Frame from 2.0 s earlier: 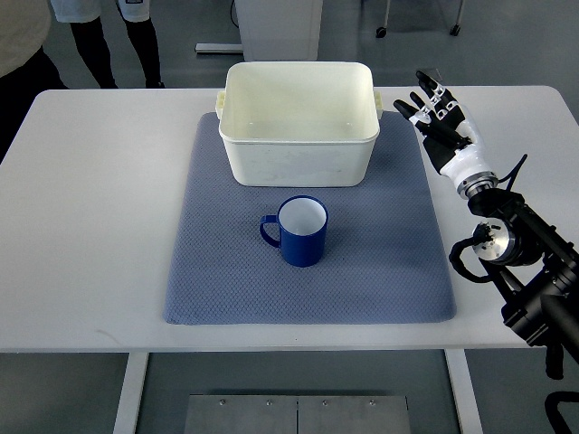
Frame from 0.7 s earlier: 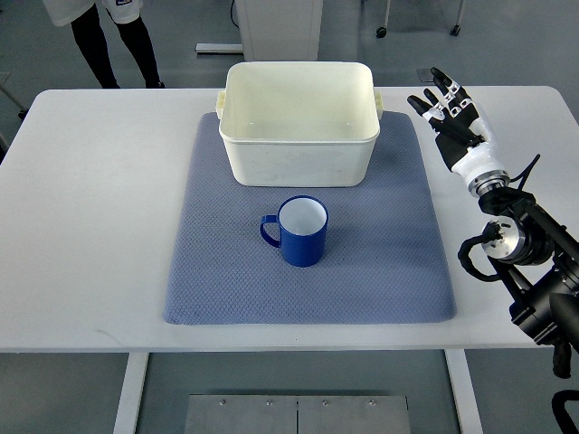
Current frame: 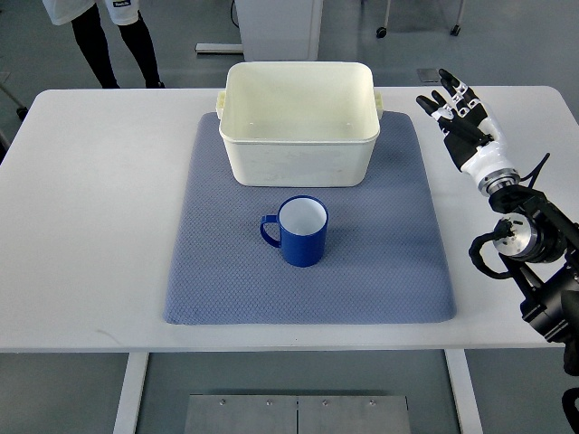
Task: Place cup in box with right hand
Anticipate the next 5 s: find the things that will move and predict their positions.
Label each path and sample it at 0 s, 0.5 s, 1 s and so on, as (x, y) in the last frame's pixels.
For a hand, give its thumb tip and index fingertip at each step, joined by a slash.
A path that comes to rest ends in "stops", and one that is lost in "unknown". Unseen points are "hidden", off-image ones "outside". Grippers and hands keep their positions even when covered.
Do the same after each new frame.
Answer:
blue mug: (300, 231) (300, 231) (300, 231) (300, 231) (300, 231) (300, 231) (300, 231) (300, 231) (300, 229) (300, 226) (302, 217)
right robot hand: (441, 120)/(418, 99) (455, 99)/(431, 77) (446, 78)/(420, 48) (338, 133)/(330, 58) (276, 191)/(271, 97) (280, 219)/(275, 136) (289, 232)/(287, 156) (291, 242)/(290, 170) (291, 248)/(293, 181) (290, 245)/(297, 186) (291, 239)/(302, 185)

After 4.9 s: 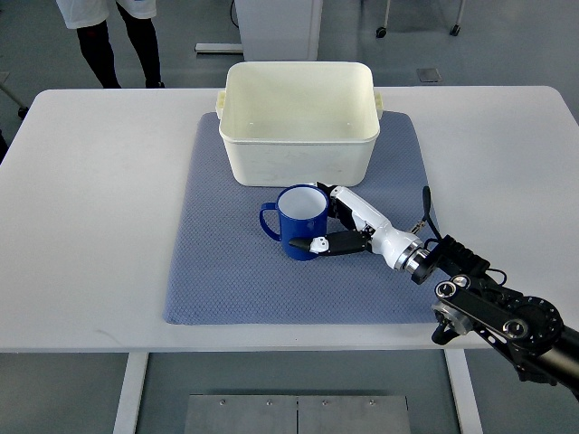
blue mug: (300, 222) (310, 187) (309, 118) (297, 99) (289, 84) (301, 86) (307, 92) (315, 126) (334, 126) (309, 123) (309, 124)
right robot hand: (289, 242)/(300, 190) (300, 213)/(310, 150) (297, 143)/(314, 76) (282, 119)/(303, 59) (273, 101)/(297, 47) (283, 102)/(307, 50) (289, 106)/(313, 56) (287, 122)/(297, 64) (282, 111)/(290, 49) (327, 91)/(341, 33) (378, 99)/(396, 51)

